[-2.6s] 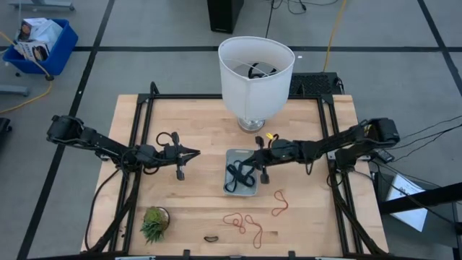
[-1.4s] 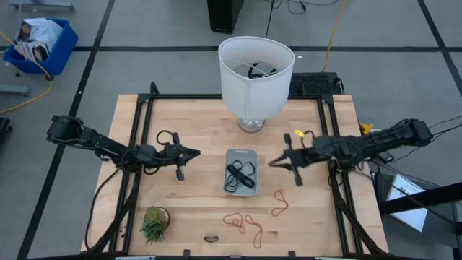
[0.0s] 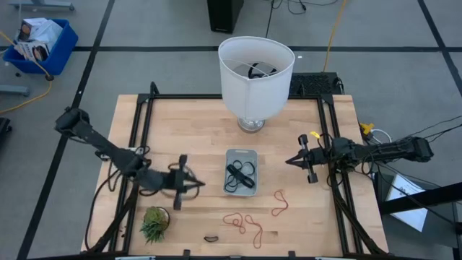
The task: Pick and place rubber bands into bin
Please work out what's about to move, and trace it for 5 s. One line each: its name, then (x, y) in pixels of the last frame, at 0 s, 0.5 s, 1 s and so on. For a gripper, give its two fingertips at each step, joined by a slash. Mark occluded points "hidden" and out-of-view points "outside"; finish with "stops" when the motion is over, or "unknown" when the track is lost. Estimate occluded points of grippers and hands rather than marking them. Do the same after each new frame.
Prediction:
small black band: (211, 239) (211, 239) (211, 239) (211, 239) (211, 239) (210, 240) (208, 234) (199, 201) (190, 172) hidden hidden
robot's left gripper: (205, 184)/(205, 184) (199, 200)/(199, 200) (212, 217)/(212, 217) (216, 230)/(213, 241) (212, 233)/(207, 248) (212, 236)/(209, 245) (208, 236)/(208, 237) (197, 198)/(197, 198) (186, 170)/(186, 171) (189, 158)/(189, 159) (207, 154)/(207, 154)

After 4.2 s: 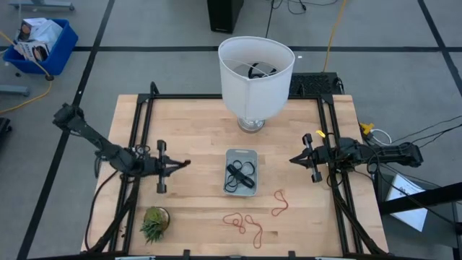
small black band: (187, 162) hidden hidden hidden hidden (245, 174) stops
robot's left gripper: (186, 165)/(186, 165) (191, 155)/(191, 156) (224, 159)/(224, 159) (246, 173)/(246, 173) (245, 169)/(245, 171) (246, 163)/(243, 174) (225, 156)/(225, 156) (206, 159)/(206, 160) stops
robot's right gripper: (291, 160)/(291, 160) (291, 160)/(291, 160) (291, 160)/(291, 160) (291, 160)/(291, 160) (291, 160)/(291, 160) (291, 160)/(291, 160) (290, 162)/(290, 162) (288, 164)/(288, 164) (287, 176)/(284, 170) (285, 209)/(278, 198) (283, 214)/(277, 205)

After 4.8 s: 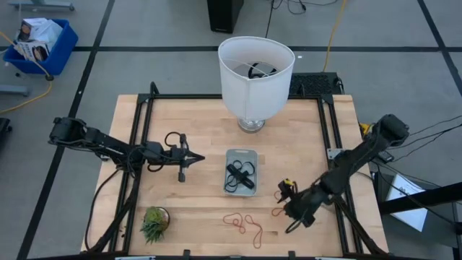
red rubber band: (280, 203) (280, 203) (280, 203) (281, 204) (281, 205) (281, 205) (281, 205) (280, 204) (278, 201) (281, 186) (283, 182)
robot's right gripper: (283, 214)/(277, 204) (284, 216)/(278, 207) (283, 211)/(281, 206) (282, 206)/(282, 206) (281, 202)/(281, 202) (288, 216)/(284, 209) (287, 213)/(284, 208) (285, 208)/(285, 208) (281, 196)/(281, 196) (287, 182)/(287, 182) (288, 175)/(288, 175)

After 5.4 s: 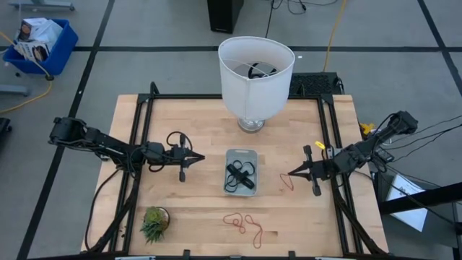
red rubber band: (287, 182) (280, 180) (274, 178) (262, 175) (248, 173) (245, 174) (245, 178) stops
robot's left gripper: (205, 156)/(205, 158) (205, 155)/(205, 156) (205, 154)/(205, 155) (205, 154)/(205, 155) (205, 154)/(205, 155) (205, 154)/(205, 155) (205, 155)/(205, 156) (207, 160)/(207, 162) (218, 174)/(218, 176) (235, 206)/(235, 207) (241, 224)/(238, 231)
robot's right gripper: (289, 174)/(289, 174) (287, 167)/(287, 167) (280, 165)/(280, 165) (255, 164)/(255, 164) (245, 164)/(245, 164) (245, 163)/(244, 160) (259, 170)/(258, 167) (283, 160)/(283, 159) (288, 160)/(288, 160) (288, 156)/(288, 156) (287, 154)/(287, 154)

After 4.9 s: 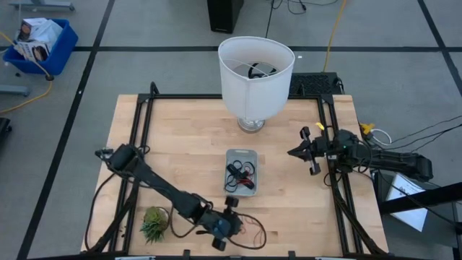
red rubber band: (235, 222) (236, 222) (236, 222) (237, 223) (232, 226) (217, 201) (203, 184) (193, 169) (200, 165) (228, 168) (246, 170)
robot's left gripper: (243, 224)/(241, 229) (232, 217)/(229, 229) (229, 220)/(227, 227) (227, 228)/(227, 228) (231, 225)/(231, 225) (216, 199)/(216, 199) (201, 176)/(201, 176) (190, 165)/(190, 165) (195, 158)/(195, 158) (229, 166)/(229, 166) (242, 164)/(242, 164)

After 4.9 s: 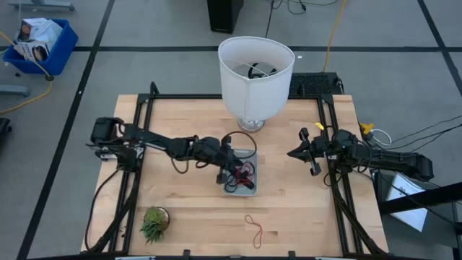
robot's left gripper: (243, 164)/(243, 164) (242, 160)/(241, 165) (228, 154)/(228, 159) (209, 153)/(209, 153) (201, 159)/(201, 159) (192, 150)/(192, 150) (185, 153)/(185, 153) (185, 148)/(185, 150) (182, 145)/(183, 147) stops
robot's right gripper: (287, 156)/(287, 156) (287, 155)/(287, 155) (287, 156)/(287, 156) (287, 155)/(287, 155) (287, 156)/(287, 156) (286, 153)/(286, 153) (285, 154)/(285, 154) (284, 171)/(284, 171) (272, 210)/(272, 210) (260, 221)/(260, 216) (257, 226)/(257, 217)

